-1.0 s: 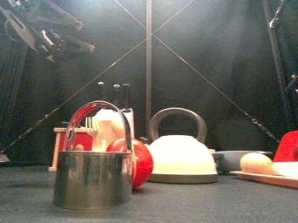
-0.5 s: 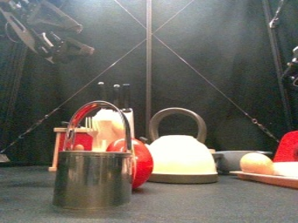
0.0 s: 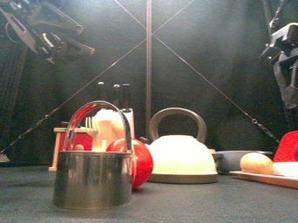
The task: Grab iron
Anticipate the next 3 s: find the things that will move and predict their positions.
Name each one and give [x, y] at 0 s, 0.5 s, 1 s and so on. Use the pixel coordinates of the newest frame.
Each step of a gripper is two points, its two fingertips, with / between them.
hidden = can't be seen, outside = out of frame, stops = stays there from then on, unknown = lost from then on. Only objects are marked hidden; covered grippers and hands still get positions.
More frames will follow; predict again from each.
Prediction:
red and white toy iron: [288, 156] [288, 156] [288, 156] [288, 156] [288, 156] [286, 153] [283, 148]
tan egg: [257, 164] [257, 164] [257, 164] [257, 164] [257, 164] [255, 164] [250, 164]
right gripper: [291, 108]/[296, 105] [281, 119]/[285, 114] [290, 142]/[289, 134] [293, 148]/[291, 142] [293, 149]/[292, 144] [293, 147]/[292, 142] [290, 140]/[289, 135]

